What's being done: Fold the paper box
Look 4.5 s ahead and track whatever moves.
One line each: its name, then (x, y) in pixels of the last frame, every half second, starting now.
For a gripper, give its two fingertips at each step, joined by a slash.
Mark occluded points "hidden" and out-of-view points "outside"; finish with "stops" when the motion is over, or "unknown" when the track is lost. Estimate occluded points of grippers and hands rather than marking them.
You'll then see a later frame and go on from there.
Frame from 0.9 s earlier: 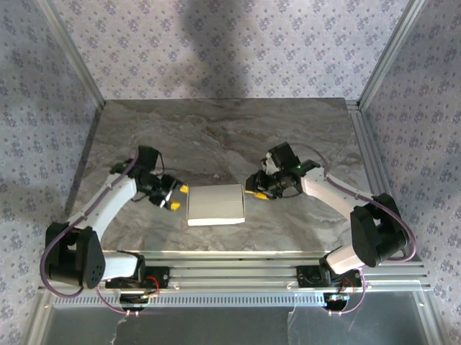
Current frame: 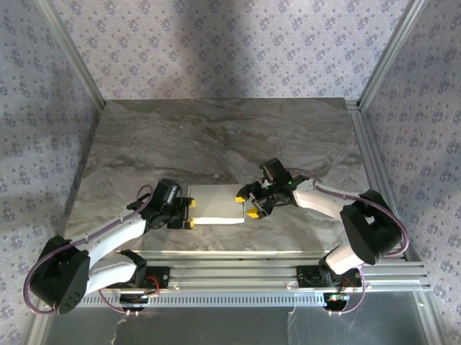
white paper box: (216, 204) (216, 203) (220, 198) (223, 194) (228, 184) (230, 178) stops
robot's left gripper: (193, 221)/(194, 207) (192, 216)/(192, 206) (194, 208)/(195, 205) (198, 202)/(198, 201) (204, 191)/(204, 190) (205, 195)/(206, 177) (129, 177)/(143, 154) (117, 199)/(142, 189) (123, 177)/(146, 170) (128, 171)/(152, 166)
robot's right gripper: (237, 201)/(247, 212) (238, 198)/(247, 210) (241, 197)/(249, 207) (245, 187)/(252, 197) (255, 183)/(263, 192) (283, 171)/(295, 183) (327, 169)/(351, 184) (312, 177)/(337, 182) (304, 166)/(329, 166) (306, 165)/(330, 166)

